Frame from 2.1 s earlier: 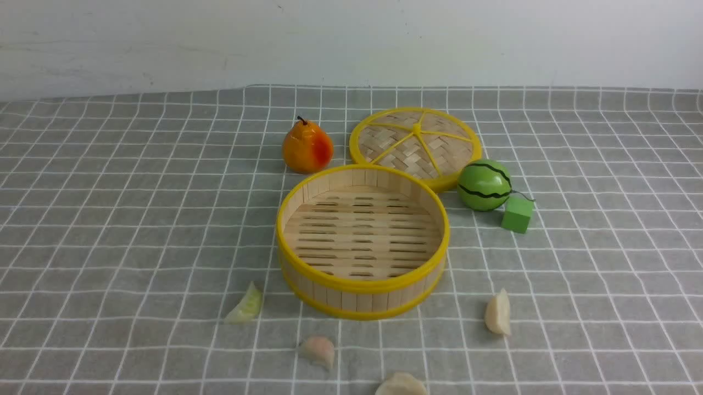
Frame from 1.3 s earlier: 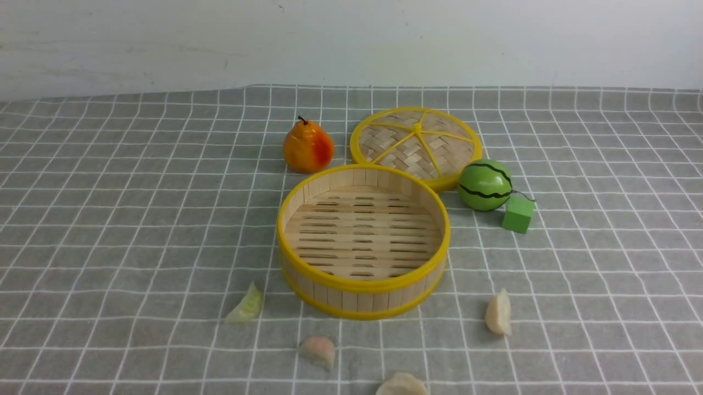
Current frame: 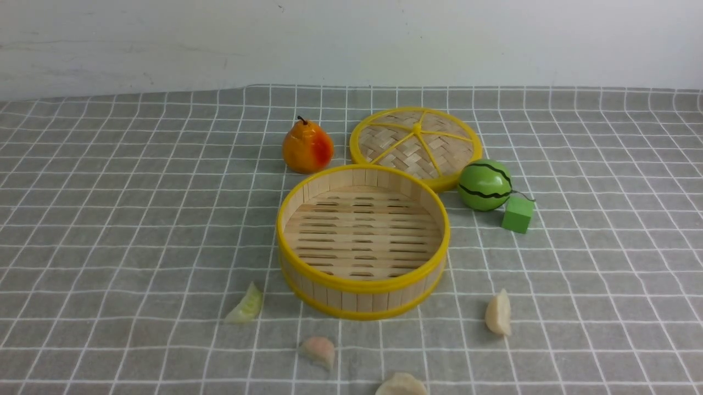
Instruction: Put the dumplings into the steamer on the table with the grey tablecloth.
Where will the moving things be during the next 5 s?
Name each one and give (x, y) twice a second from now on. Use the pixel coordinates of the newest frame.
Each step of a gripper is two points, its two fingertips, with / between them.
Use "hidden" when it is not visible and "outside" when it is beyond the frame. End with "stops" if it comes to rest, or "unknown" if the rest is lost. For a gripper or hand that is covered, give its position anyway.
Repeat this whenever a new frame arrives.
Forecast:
green dumpling: (246, 305) (246, 305) (246, 305) (246, 305) (245, 300) (244, 291) (243, 282) (323, 230) (373, 208) (371, 219) (371, 219)
robot's left gripper: outside outside/(25, 377) (41, 374)/(47, 362) (68, 360)/(68, 360) (177, 322)/(205, 329) (229, 292)/(274, 308) (242, 310)/(258, 315) (332, 177)/(352, 180) (373, 223)/(389, 224) (342, 153)/(394, 158) (234, 27)/(252, 28)
robot's right gripper: outside outside outside (676, 336)/(677, 336) outside outside outside (566, 390)/(567, 389) outside (573, 391)/(576, 388) (531, 349)/(534, 346)

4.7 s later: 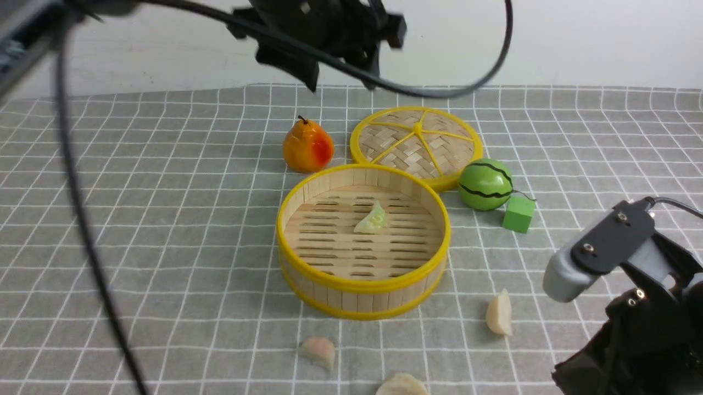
pink dumpling: (317, 351) (317, 351) (317, 351) (317, 351) (317, 351) hidden hidden hidden hidden (332, 238) (332, 238)
robot's left gripper: (321, 71)/(375, 74) (164, 148)/(164, 148) (215, 355)/(215, 355) (276, 359)/(276, 359) (296, 323)/(308, 330) (306, 334)/(355, 357) (308, 349)/(338, 362) (317, 205)/(346, 219) (331, 223)/(356, 234) (303, 185)/(338, 200) (228, 61)/(228, 61)
robot's right gripper: (561, 385)/(563, 382) (469, 340)/(471, 336) (504, 318)/(507, 313) (632, 266)/(636, 259) (654, 243)/(660, 235) (653, 243)/(660, 235) (654, 245)/(661, 236) (652, 248)/(661, 237) (641, 256)/(650, 244) (632, 246)/(642, 234) (527, 312)/(527, 312)

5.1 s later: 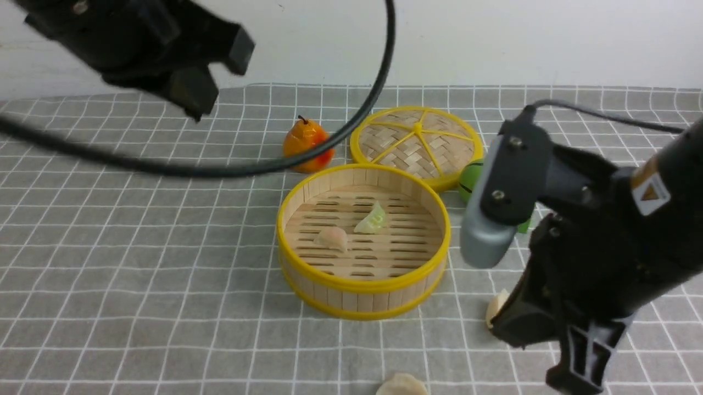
white dumpling: (401, 386) (401, 386) (401, 386) hidden (364, 256) (365, 262) (360, 257) stops
white dumpling: (499, 314) (499, 314) (499, 314) (499, 314) (499, 314) (499, 314) (499, 314) (499, 314) (507, 315) (470, 275) (398, 227)
robot's left gripper: (201, 99)/(201, 99) (71, 342)/(72, 342) outside outside outside outside outside outside stops
robot's right gripper: (503, 332)/(503, 332) (430, 374)/(430, 371) outside/(405, 366) (401, 386)/(405, 366) (355, 247)/(369, 237) (358, 270)/(385, 250) (458, 301)/(494, 270) (495, 282)/(532, 279) (484, 317)/(516, 313) (472, 269)/(495, 262) (379, 236)/(400, 230)

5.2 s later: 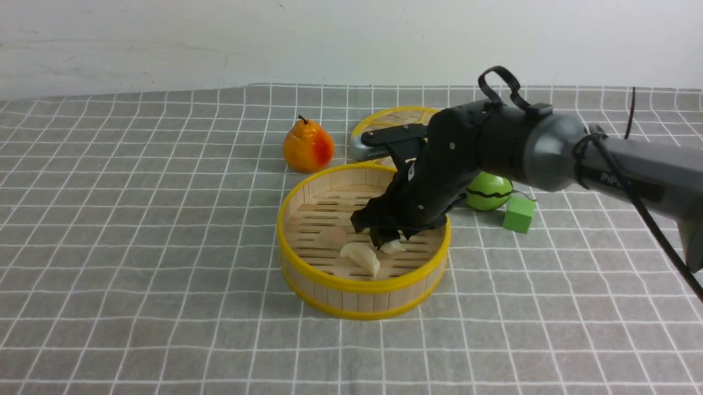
robot's right gripper: (372, 239)/(401, 232) (411, 161)/(429, 156) (554, 125)/(554, 125) (702, 183)/(702, 183) (699, 192)/(700, 191) (701, 255)/(702, 254) outside outside stops

